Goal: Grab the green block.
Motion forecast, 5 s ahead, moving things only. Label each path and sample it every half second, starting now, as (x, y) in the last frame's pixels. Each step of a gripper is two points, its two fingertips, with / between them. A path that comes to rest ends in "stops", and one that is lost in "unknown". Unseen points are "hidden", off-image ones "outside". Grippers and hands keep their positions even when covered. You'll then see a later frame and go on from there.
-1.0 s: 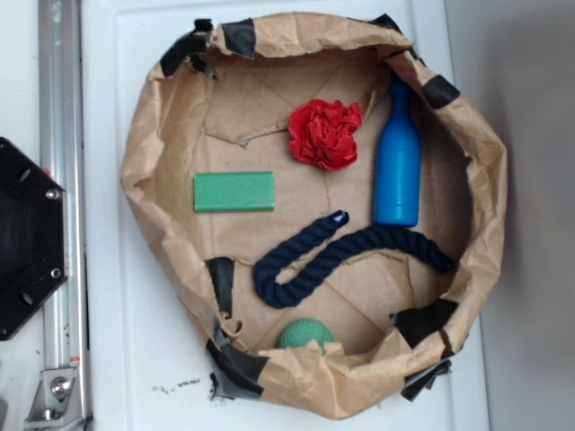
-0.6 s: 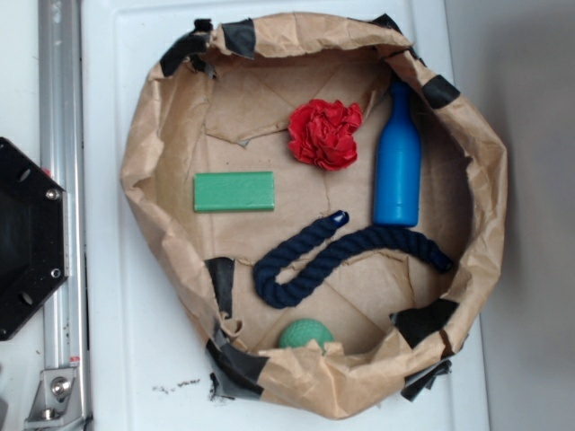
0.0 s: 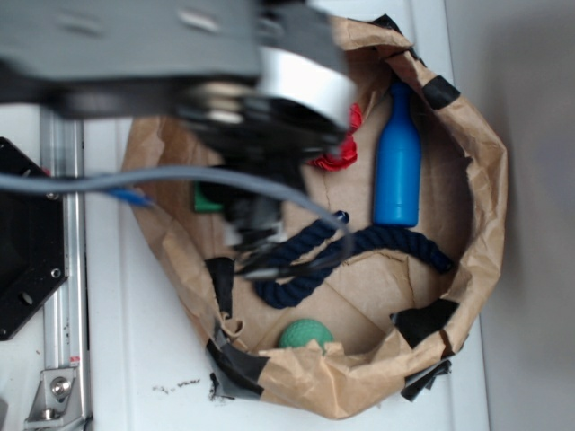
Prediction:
green block: (234, 191) (234, 191) (234, 188) (234, 186) (234, 184) (234, 184) (234, 184) (235, 183) (236, 182) (229, 184) (215, 193)
black robot gripper: (254, 135)/(254, 208) (247, 144)/(247, 205) (263, 123)/(263, 188) (278, 102)/(278, 172) (253, 85)/(253, 162) (222, 115)/(222, 188) (251, 130)/(251, 199) (265, 140)/(268, 198) (272, 149)/(280, 190) (264, 151)/(274, 190) (252, 157)/(262, 199)

